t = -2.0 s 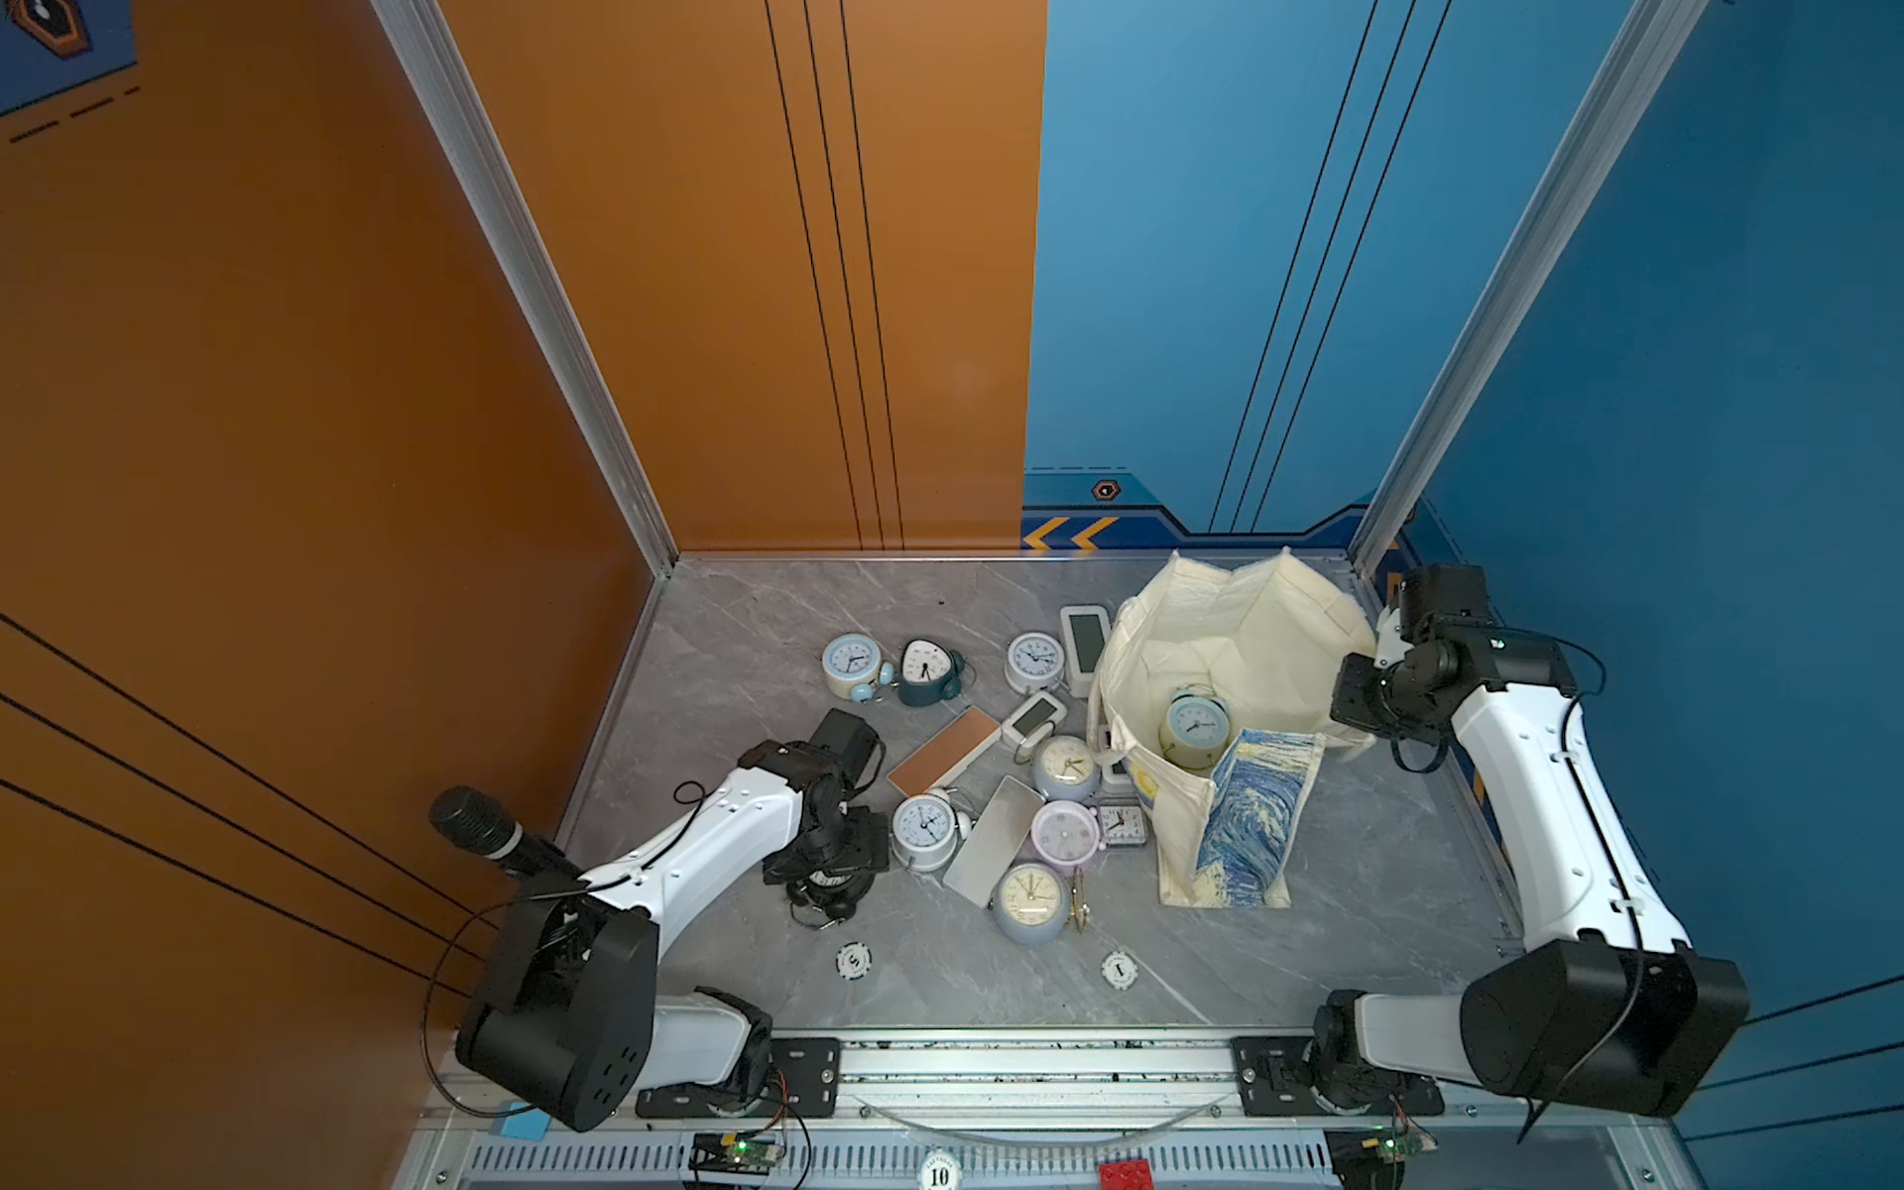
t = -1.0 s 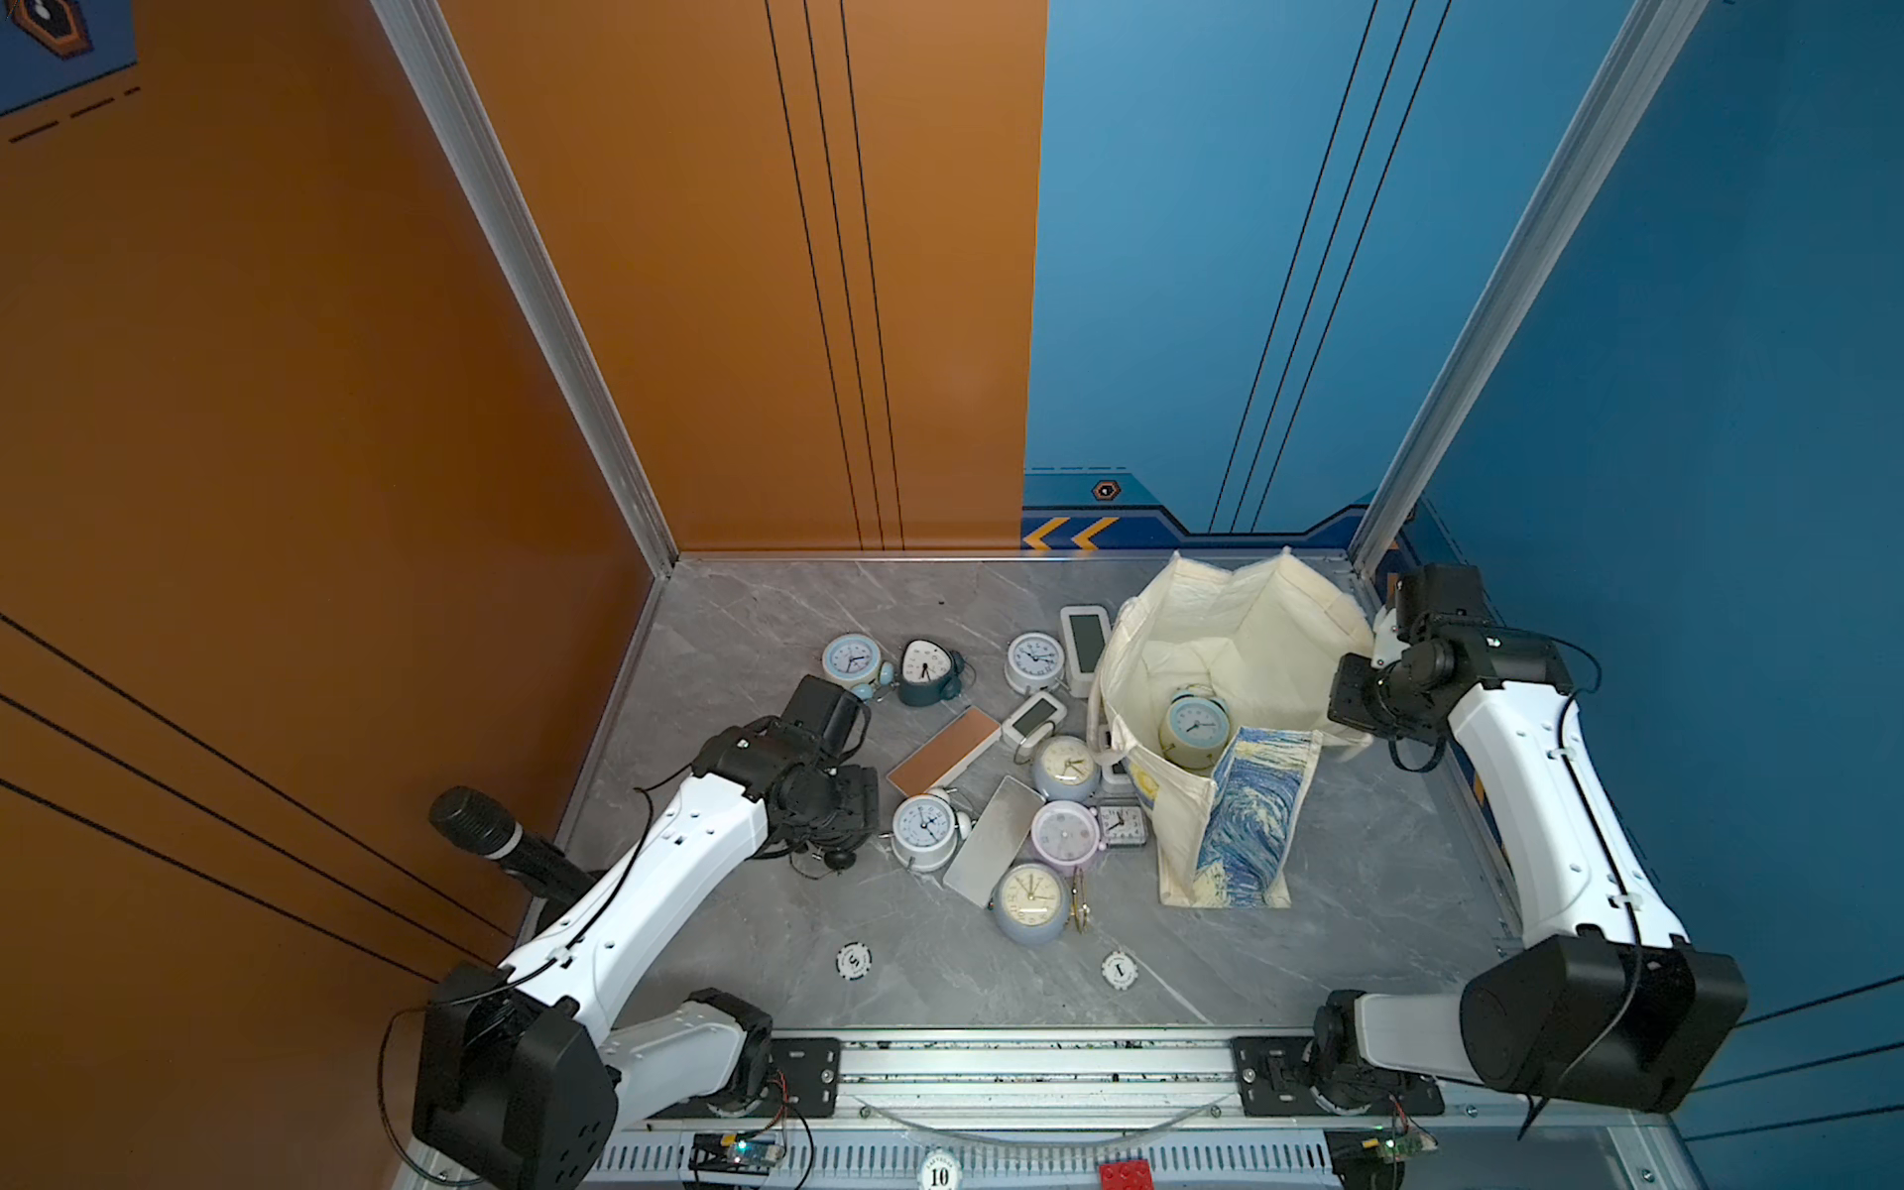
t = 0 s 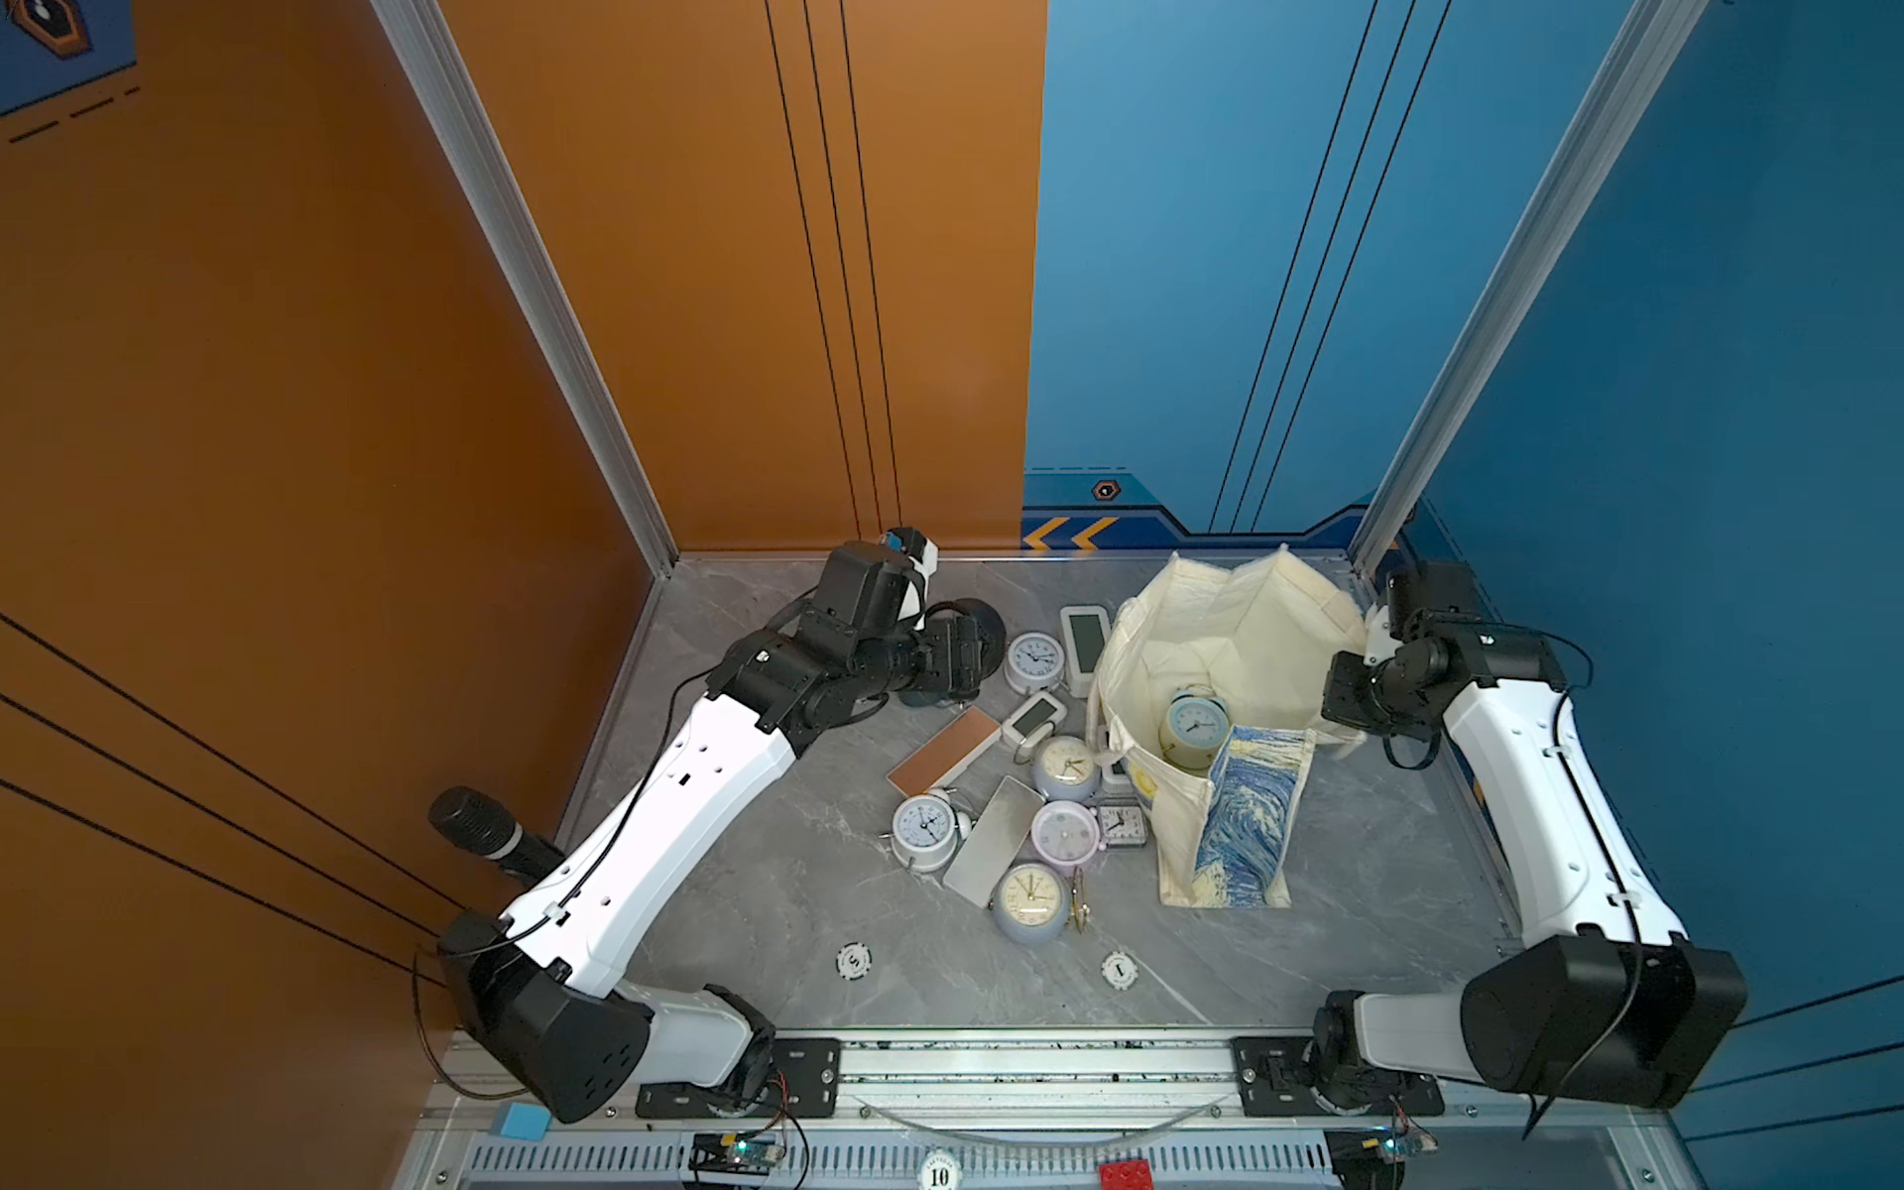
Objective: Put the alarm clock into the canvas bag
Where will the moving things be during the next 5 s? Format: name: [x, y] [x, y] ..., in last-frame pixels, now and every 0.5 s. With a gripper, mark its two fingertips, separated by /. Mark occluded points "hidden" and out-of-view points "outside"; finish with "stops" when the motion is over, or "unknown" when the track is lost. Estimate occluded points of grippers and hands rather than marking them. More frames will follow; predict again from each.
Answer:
black alarm clock: [964, 640] [1107, 610] [1215, 614] [1251, 699] [1235, 752] [1212, 767] [1199, 776] hidden hidden hidden hidden
robot's left gripper: [925, 645]/[990, 647] [1074, 594]/[1139, 606] [1174, 603]/[1239, 622] [1212, 688]/[1271, 710] [1224, 760]/[1277, 785] [1215, 796]/[1265, 821] [1211, 789]/[1270, 819] [1225, 743]/[1285, 775] [1218, 690]/[1280, 722] [1108, 614]/[1173, 639] [929, 590]/[995, 600]

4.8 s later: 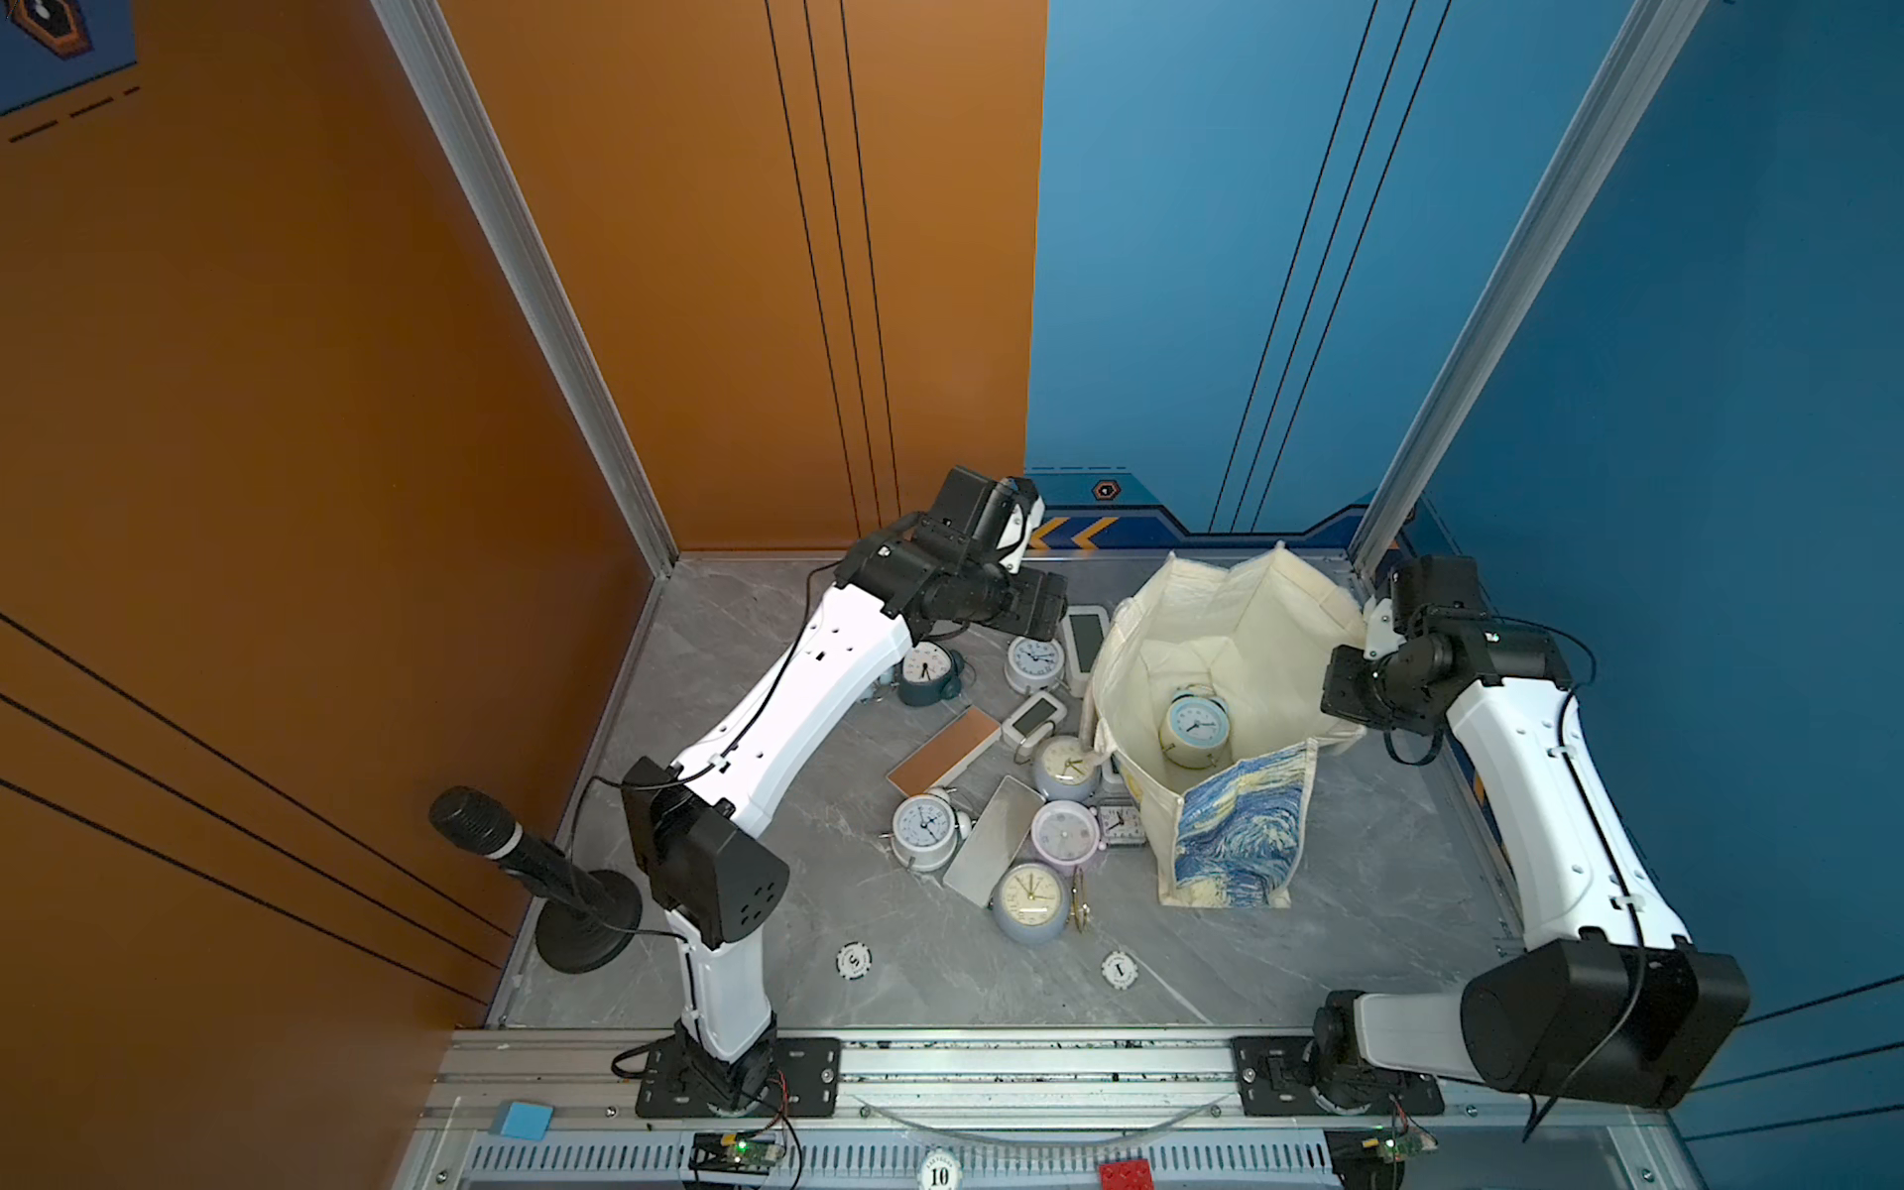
light blue twin-bell alarm clock: [854, 666] [854, 666] [854, 666] [854, 666] [856, 666] [857, 666] [880, 647] [904, 628] [939, 608] [1020, 586] [1139, 586]
robot's left gripper: [1000, 593]/[1065, 610] [845, 616]/[913, 613] [813, 654]/[882, 639] [822, 668]/[883, 647] [821, 675]/[880, 652] [827, 671]/[878, 652] [820, 670]/[874, 654] [830, 628]/[887, 613] [900, 602]/[958, 596] [983, 586]/[1042, 587] [1098, 577]/[1155, 594]

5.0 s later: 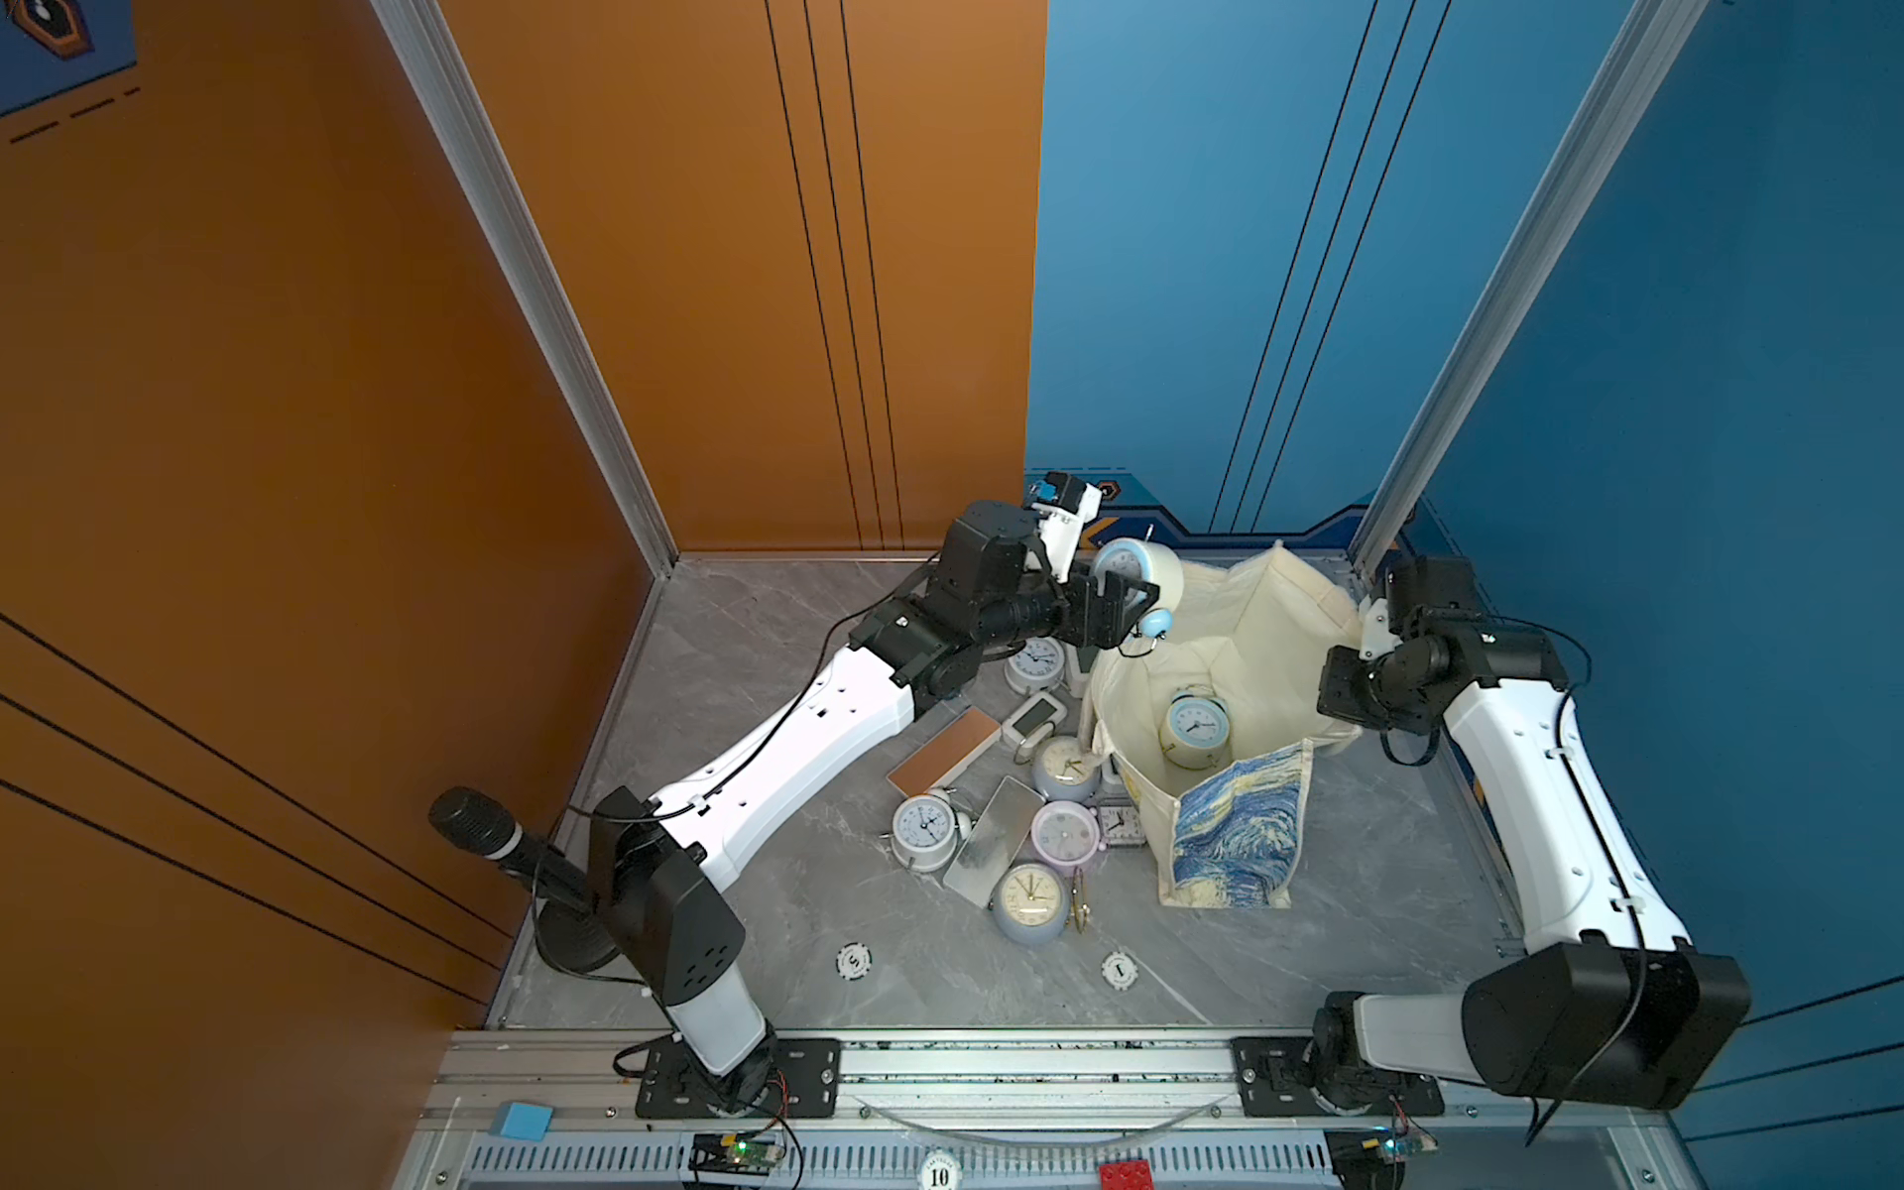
light blue twin-bell alarm clock: [1139, 586] [1162, 628] [1185, 669] [1208, 711] stops
robot's left gripper: [1098, 577]/[1155, 594] [1183, 616]/[1241, 649] [1194, 662]/[1248, 696] [1179, 689]/[1230, 724] [1177, 687]/[1230, 724] [1184, 652]/[1247, 693] [1180, 599]/[1249, 643] [1070, 543]/[1144, 575] [922, 567]/[992, 580] [886, 613]/[951, 617] [896, 634]/[960, 638]

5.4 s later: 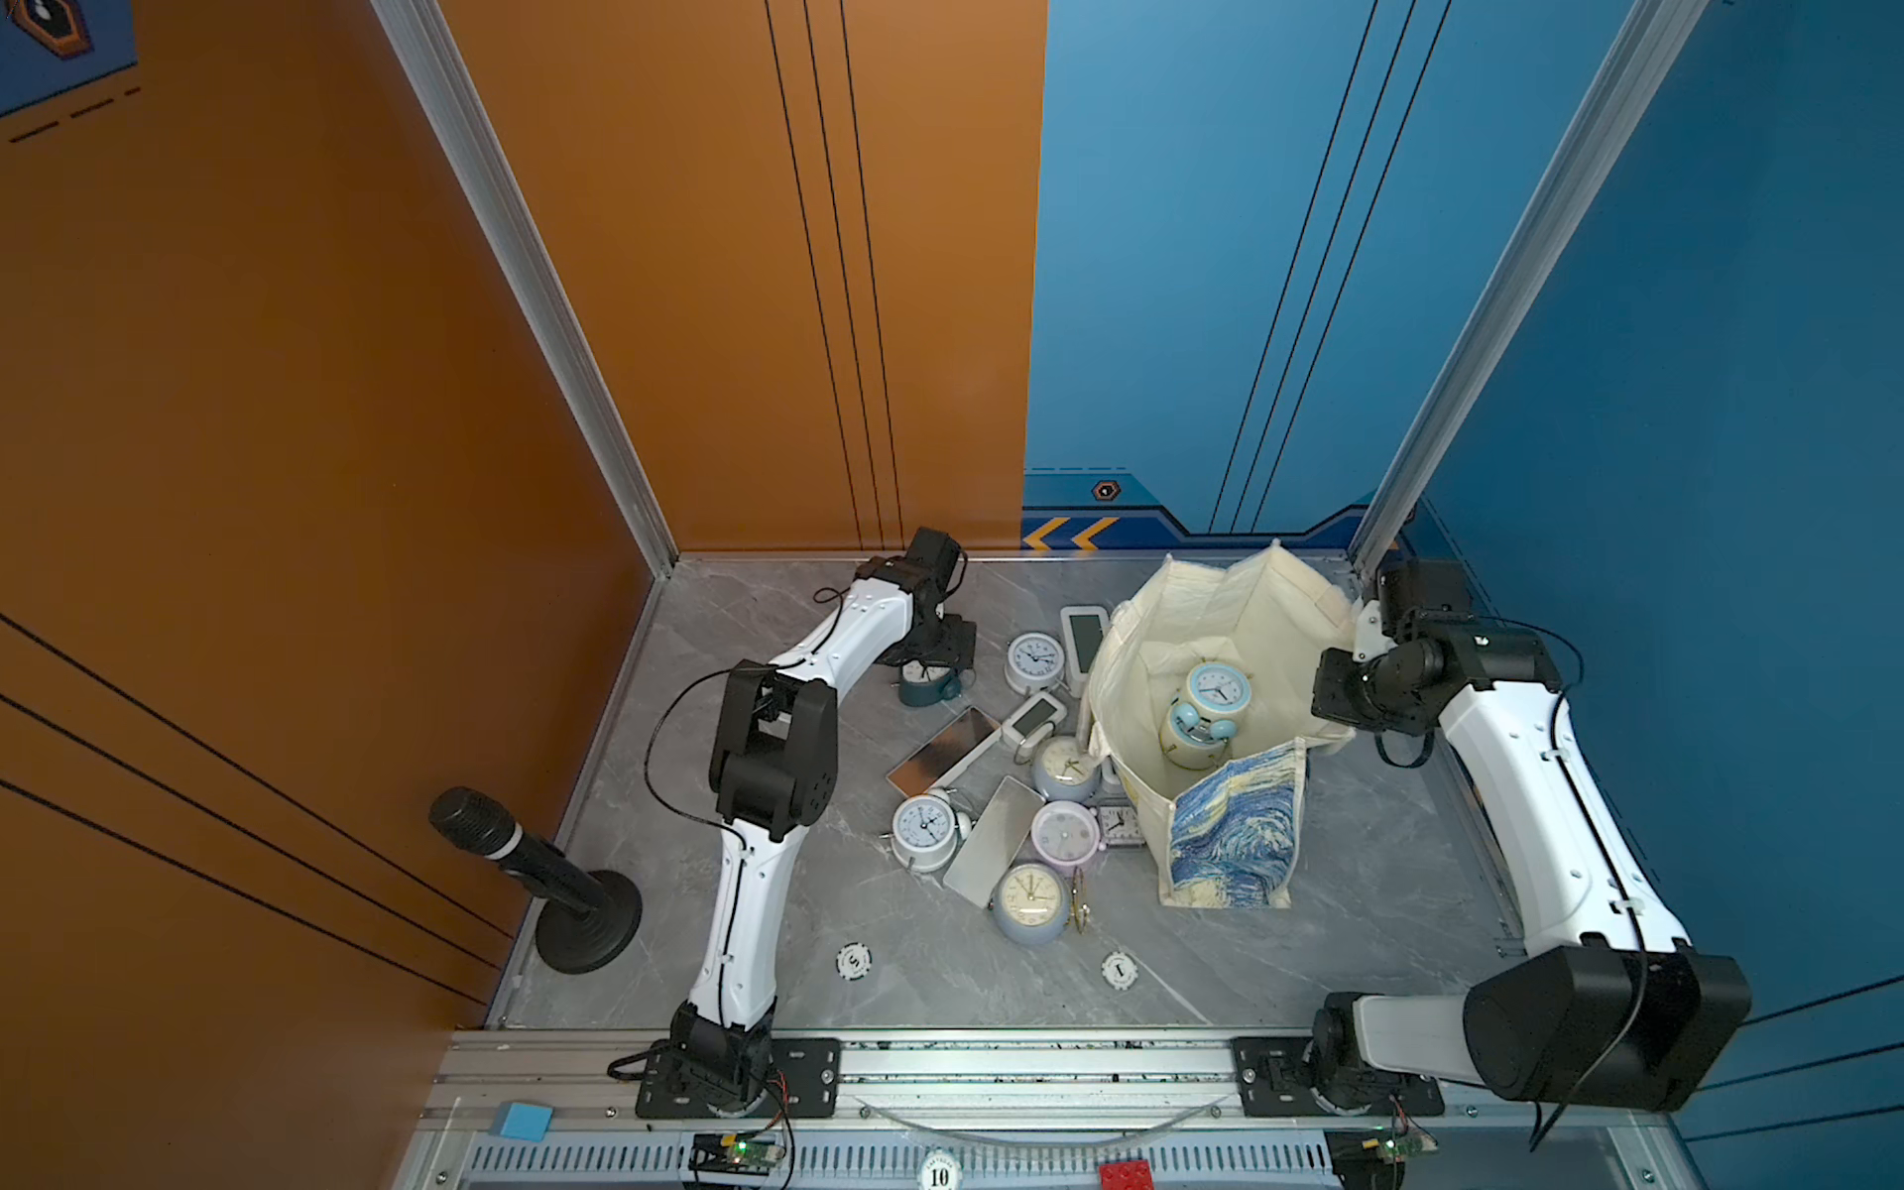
dark teal alarm clock: [928, 672] [929, 672] [930, 672] [931, 670] [938, 645] [975, 609] [1050, 598] [1131, 619] [1199, 663] [1214, 690] [1197, 705]
robot's left gripper: [902, 656]/[963, 659] [903, 663]/[961, 666] [904, 670]/[958, 673] [906, 670]/[957, 673] [908, 638]/[962, 639] [938, 606]/[995, 610] [996, 572]/[1057, 583] [1114, 586]/[1175, 614] [1188, 626]/[1247, 662] [1166, 661]/[1220, 694] [1156, 657]/[1209, 685]

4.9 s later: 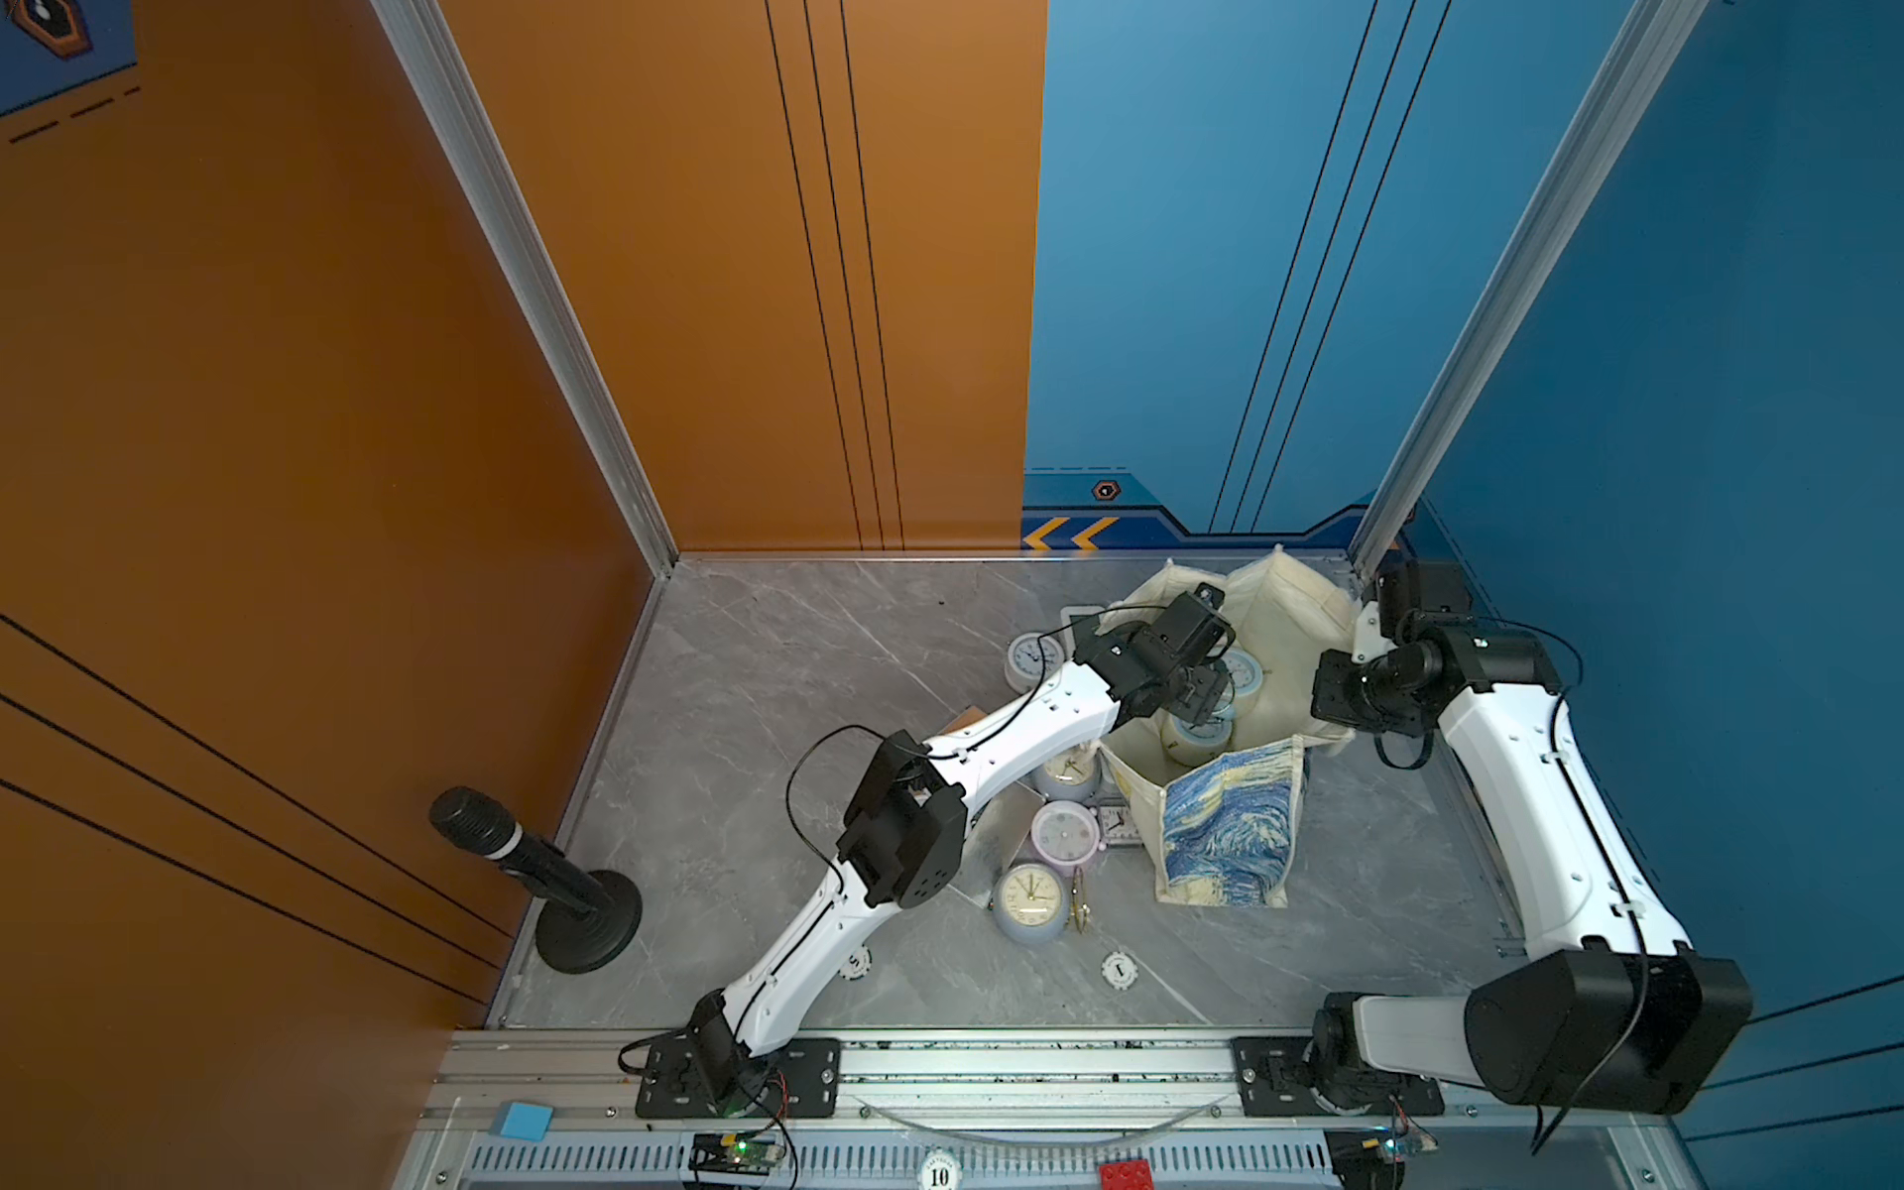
light blue twin-bell alarm clock: [1229, 684] [1227, 682] [1202, 672] [1186, 666] [1184, 666] [1182, 666] [1124, 670] [1068, 666] [1148, 663] [1172, 663] [1234, 676]
dark teal alarm clock: [1199, 702] [1188, 717] [1177, 741] [1167, 754] [1159, 757] [1151, 760] hidden [1047, 756] [1157, 762] [1178, 765] [1216, 775]
white twin-bell alarm clock: hidden hidden [925, 830] [925, 830] [925, 830] [925, 830] [882, 830] [839, 833] [839, 833] [839, 833] hidden
canvas bag with blue print: [1217, 723] [1217, 723] [1217, 723] [1210, 723] [1198, 723] [1186, 723] [1120, 726] [1080, 723] [1205, 711] [1232, 711] [1272, 724]
cream clock with pale blue face: [1196, 729] [1198, 729] [1199, 727] [1197, 726] [1194, 726] [1191, 726] [1131, 724] [1077, 723] [1151, 723] [1172, 726] [1227, 734]
small round white clock: [1035, 660] [1035, 660] hidden hidden hidden hidden [949, 646] hidden hidden [943, 640] [943, 640]
copper mirrored rectangular clock: [943, 753] [943, 753] hidden hidden hidden [943, 753] [923, 746] [904, 735] [904, 735] hidden hidden
small white digital clock: hidden hidden [1032, 723] [1032, 724] [1031, 725] [1030, 726] hidden hidden [991, 714] stops
grey mirrored rectangular clock: [991, 842] [991, 842] [991, 842] [990, 842] [989, 842] [988, 842] [943, 842] [898, 845] stops
grey-blue clock with handle: [1065, 768] [1065, 768] [1065, 768] [1064, 768] [1063, 769] [1062, 770] [1007, 776] [952, 776] stops
round pink clock: [1065, 833] [1065, 833] [1065, 833] [1064, 834] [1063, 835] [1062, 836] [1007, 847] [958, 857] stops
round blue clock with cream face: [1029, 901] [1029, 901] [1029, 901] [1029, 901] [1029, 901] [1029, 901] [1011, 914] [991, 925] stops
small square white clock: [1122, 824] [1122, 824] [1122, 824] [1120, 824] [1118, 824] [1116, 824] hidden [1006, 818] stops
small brass piece: [1080, 898] [1080, 898] [1080, 898] [1080, 898] [1080, 898] [1080, 898] [1058, 902] [1032, 901] stops
robot's left gripper: [1155, 658]/[1208, 687] [1153, 657]/[1215, 688] [1166, 616]/[1235, 649] [1150, 599]/[1223, 632] [1060, 605]/[1132, 633] [1083, 682]/[1090, 684] [985, 682]/[987, 682] [966, 676]/[968, 676] [1120, 661]/[1122, 661] [1158, 663]/[1160, 663] [1210, 664]/[1212, 665]
robot's right gripper: [1326, 704]/[1330, 705] [1326, 704]/[1330, 705] [1326, 704]/[1330, 706] [1326, 705]/[1330, 706] [1326, 705]/[1329, 707] [1303, 700]/[1305, 701] [1209, 701]/[1210, 701] [1182, 695]/[1183, 696] [1324, 718]/[1326, 718] [1353, 722]/[1354, 722] [1410, 723]/[1411, 724]

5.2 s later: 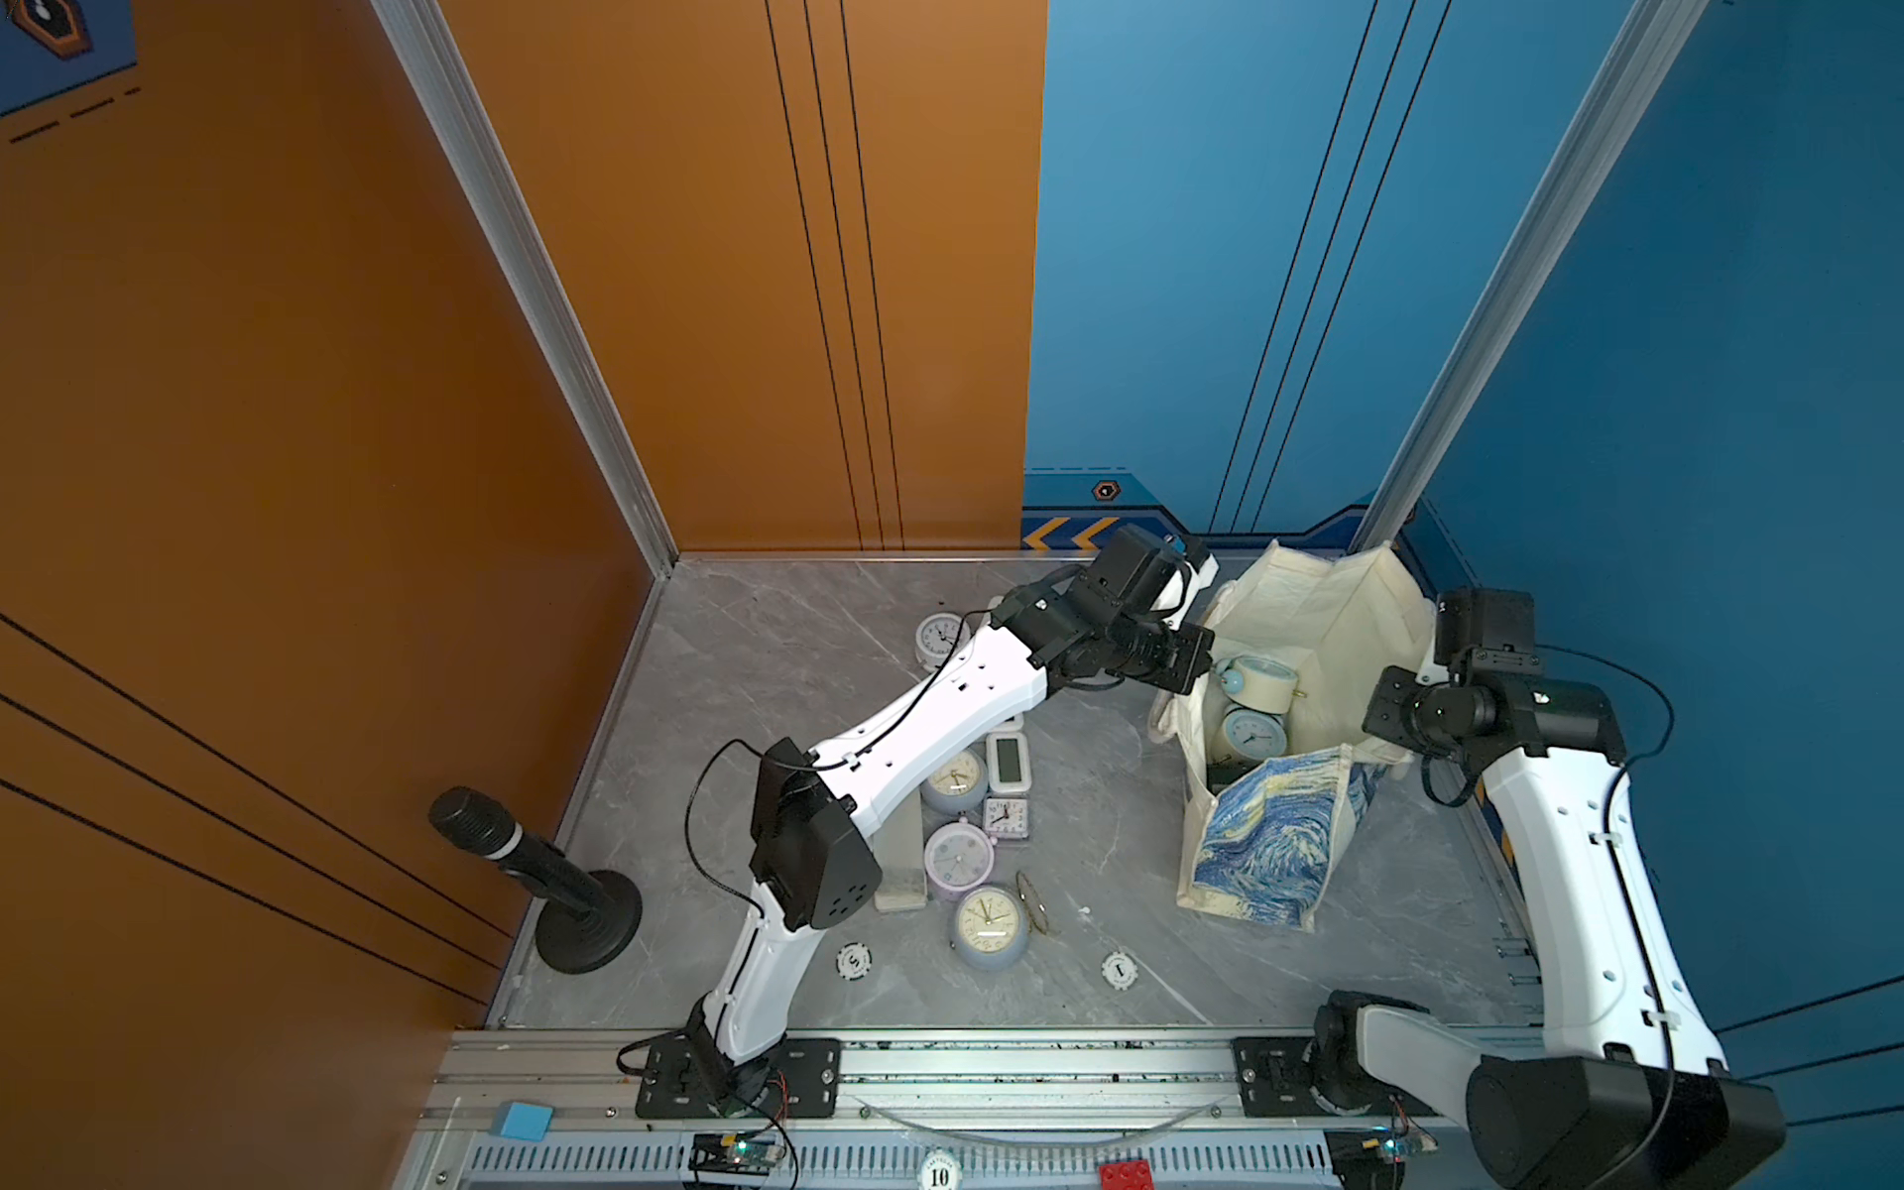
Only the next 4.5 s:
light blue twin-bell alarm clock: [1258, 681] [1184, 666] [1127, 657] stops
dark teal alarm clock: [1232, 779] [1168, 763] [1139, 749] stops
white twin-bell alarm clock: hidden [839, 833] [839, 833] [839, 833] [839, 833] [839, 833] [839, 833] [839, 833] [838, 800] [882, 679]
canvas bag with blue print: [1288, 729] [1217, 712] [1181, 699] stops
cream clock with pale blue face: [1249, 738] [1183, 722] [1131, 712] stops
robot's left gripper: [1206, 662]/[1208, 663] [1125, 644]/[1127, 644] [1084, 628]/[1104, 632] [968, 605]/[1018, 611] [844, 747]/[905, 743] [788, 836]/[867, 815] [796, 848]/[872, 825] [804, 847]/[865, 834] [806, 820]/[863, 808] [835, 693]/[894, 684]
robot's right gripper: [1399, 718]/[1401, 718] [1301, 675]/[1302, 676] stops

